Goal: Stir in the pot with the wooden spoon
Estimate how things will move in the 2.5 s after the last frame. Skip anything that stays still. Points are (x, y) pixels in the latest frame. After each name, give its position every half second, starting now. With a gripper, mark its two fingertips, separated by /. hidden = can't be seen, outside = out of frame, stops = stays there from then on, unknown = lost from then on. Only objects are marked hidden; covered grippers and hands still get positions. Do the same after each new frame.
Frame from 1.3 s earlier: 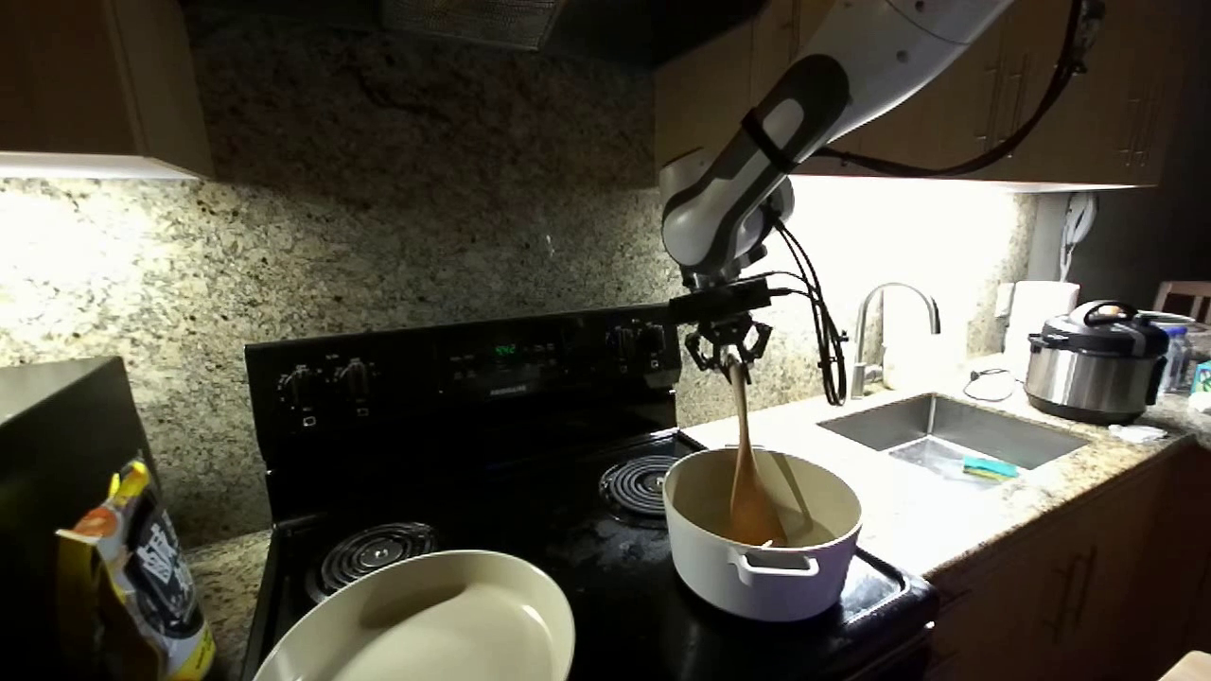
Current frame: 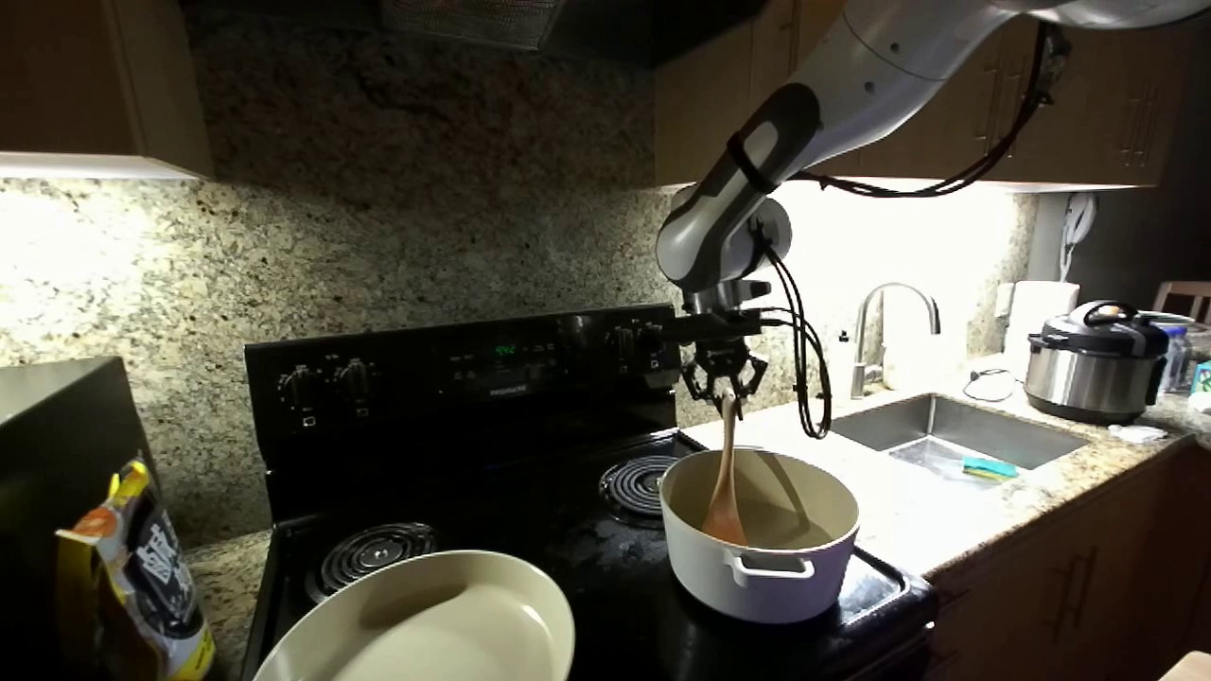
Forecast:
wooden spoon: (725, 498) (728, 502) (749, 507) stops
gripper: (740, 419)/(725, 420) (751, 426)/(737, 426) (759, 424)/(721, 423) (769, 419)/(715, 413) (819, 413)/(756, 407) (828, 408)/(765, 402)

